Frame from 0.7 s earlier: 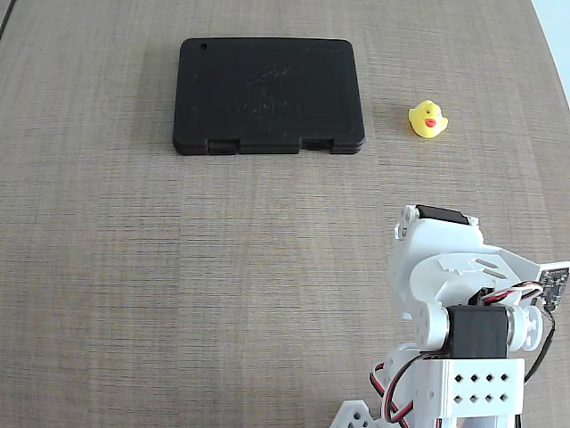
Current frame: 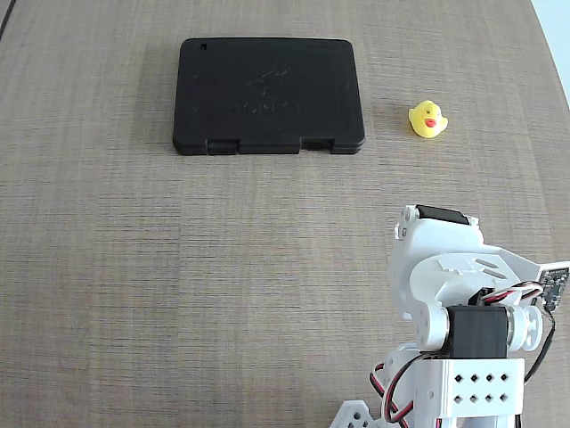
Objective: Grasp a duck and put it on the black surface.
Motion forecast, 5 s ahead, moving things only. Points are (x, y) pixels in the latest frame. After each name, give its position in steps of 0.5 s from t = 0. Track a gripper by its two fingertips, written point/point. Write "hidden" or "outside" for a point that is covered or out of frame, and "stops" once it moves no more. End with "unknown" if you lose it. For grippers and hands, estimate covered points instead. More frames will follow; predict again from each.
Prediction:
yellow rubber duck: (428, 119) (428, 119) (428, 119) (428, 119) (428, 119) (428, 120) (430, 119) (417, 97) (313, 73) (268, 75) (265, 78)
gripper: (407, 218)/(407, 218) (425, 175)/(431, 148) (412, 138)/(415, 104) (432, 137)/(437, 108) (425, 130)/(430, 101) (422, 130)/(424, 115) (422, 128)/(423, 120) (421, 102)/(422, 94) (281, 71)/(280, 63) (264, 85)/(263, 77) (314, 72)/(314, 44)

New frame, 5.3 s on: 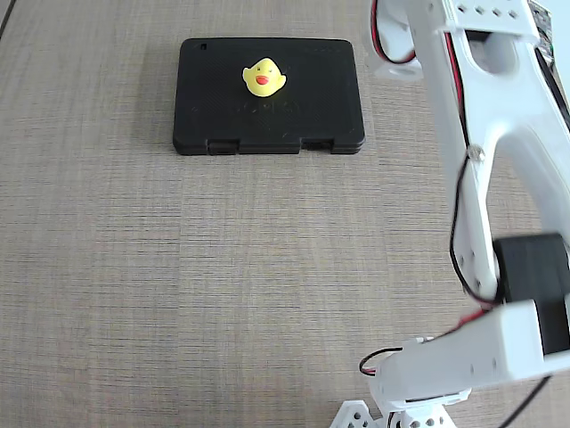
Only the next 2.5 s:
gripper: (375, 57)/(379, 29) (448, 169)/(448, 169) (416, 202)/(416, 202) (401, 230)/(401, 229) (393, 230)/(394, 230) (394, 234)/(394, 233)

